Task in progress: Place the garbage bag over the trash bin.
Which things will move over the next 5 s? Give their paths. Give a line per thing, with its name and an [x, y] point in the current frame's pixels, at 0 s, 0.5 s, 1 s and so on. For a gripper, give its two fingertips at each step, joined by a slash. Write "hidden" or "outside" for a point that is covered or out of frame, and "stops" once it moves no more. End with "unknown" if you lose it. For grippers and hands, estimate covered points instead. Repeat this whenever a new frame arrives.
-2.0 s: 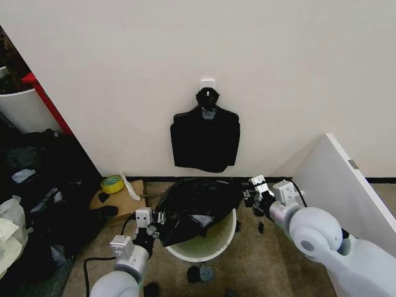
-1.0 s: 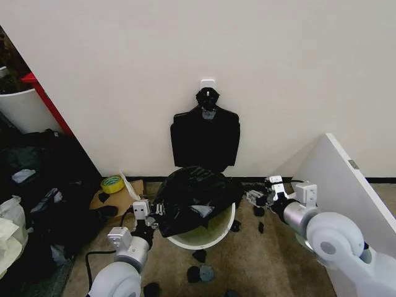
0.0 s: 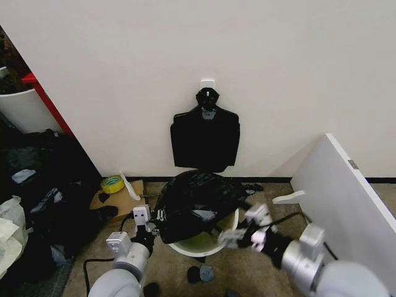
black garbage bag: [197, 204] [197, 204] [197, 205] [197, 205] [191, 197] [190, 199] [193, 204] [196, 208] [196, 208] [191, 201] [184, 202]
white trash bin: [199, 215] [198, 216] [198, 216] [197, 217] [190, 206] [189, 201] [192, 203] [196, 208] [197, 207] [192, 199] [184, 201]
robot's left gripper: [165, 201]/[165, 201] [165, 205]/[166, 205] [167, 206]/[168, 206] [164, 203]/[165, 202] [156, 196]/[156, 196] [156, 190]/[156, 190] [160, 196]/[160, 196] [163, 200]/[163, 199] [165, 202]/[166, 202] [161, 199]/[161, 198] [151, 196]/[152, 196]
robot's right gripper: [232, 201]/[210, 218] [205, 213]/[189, 232] [201, 220]/[196, 226] [206, 225]/[205, 225] [215, 227]/[215, 228] [200, 257]/[200, 258] [196, 255]/[196, 255] [199, 257]/[199, 257] [196, 256]/[196, 256] [197, 251]/[186, 266] [206, 241]/[183, 271]

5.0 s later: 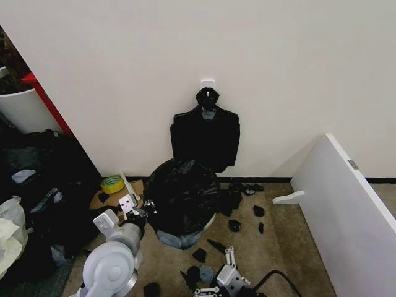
black garbage bag: [184, 202] [188, 198] [198, 204] [204, 210] [204, 213] [201, 212] [201, 211] [204, 214] [204, 213] [207, 214] [210, 219]
white trash bin: [184, 201] [189, 199] [199, 204] [204, 208] [203, 210] [201, 209] [201, 208] [204, 211] [204, 210] [206, 211] [209, 215]
robot's left gripper: [151, 196]/[152, 196] [157, 187]/[157, 186] [169, 190]/[169, 190] [174, 193]/[175, 193] [173, 193]/[173, 193] [166, 191]/[167, 191] [167, 193]/[168, 193] [170, 195]/[171, 195] [168, 191]/[168, 191] [173, 193]/[174, 193] [177, 196]/[177, 197]
robot's right gripper: [206, 241]/[183, 271] [212, 223]/[198, 231] [198, 205]/[198, 205] [195, 206]/[195, 206] [194, 199]/[194, 199] [194, 200]/[194, 200] [191, 190]/[191, 190] [193, 188]/[193, 188] [194, 197]/[194, 197] [196, 208]/[196, 208] [198, 201]/[198, 201]

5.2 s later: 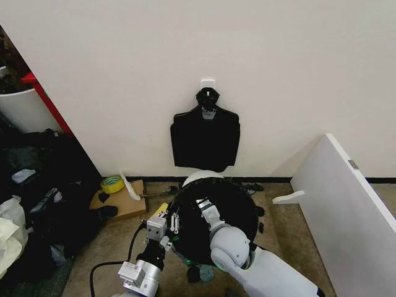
black garbage bag: [212, 221] [210, 222] [207, 221] [195, 216] [190, 212] [188, 209] [189, 207] [189, 205] [183, 199] [185, 198] [185, 202]
white trash bin: [210, 217] [208, 217] [205, 216] [195, 213] [190, 210] [188, 207] [189, 206] [190, 204] [184, 199] [186, 198] [186, 202]
robot's left gripper: [178, 198]/[179, 198] [179, 199]/[180, 199] [173, 198]/[173, 199] [163, 199]/[164, 199] [158, 207]/[159, 207] [158, 206]/[159, 205] [161, 206]/[161, 205] [162, 206]/[162, 206] [156, 202]/[156, 202] [156, 201]/[157, 200] [160, 202]/[160, 202]
robot's right gripper: [199, 199]/[199, 199] [199, 198]/[199, 198] [198, 198]/[198, 198] [193, 201]/[193, 201] [199, 200]/[193, 203] [232, 227]/[212, 236] [225, 233]/[201, 243] [231, 229]/[208, 238] [228, 236]/[204, 243] [220, 229]/[197, 232] [224, 231]/[202, 233]

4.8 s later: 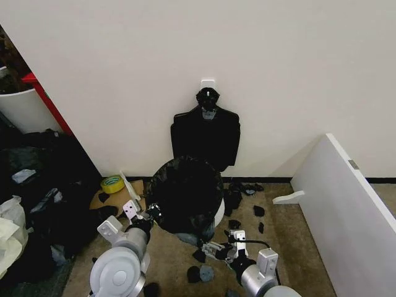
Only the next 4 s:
black garbage bag: [185, 199] [185, 205] [184, 212] [185, 216] [187, 218] stops
white trash bin: [186, 199] [185, 205] [185, 212] [185, 216] [187, 218] stops
robot's left gripper: [158, 201]/[159, 201] [158, 203]/[159, 202] [157, 209]/[158, 209] [158, 211]/[158, 211] [158, 213]/[167, 208] [148, 206]/[168, 198] [129, 201]/[159, 202] [125, 205]/[160, 207] [119, 208]/[154, 211]
robot's right gripper: [222, 231]/[200, 234] [225, 230]/[203, 234] [225, 234]/[201, 243] [228, 231]/[204, 238] [227, 230]/[203, 237] [229, 225]/[205, 230] [264, 204]/[236, 205] [303, 211]/[268, 210] [293, 213]/[258, 213]

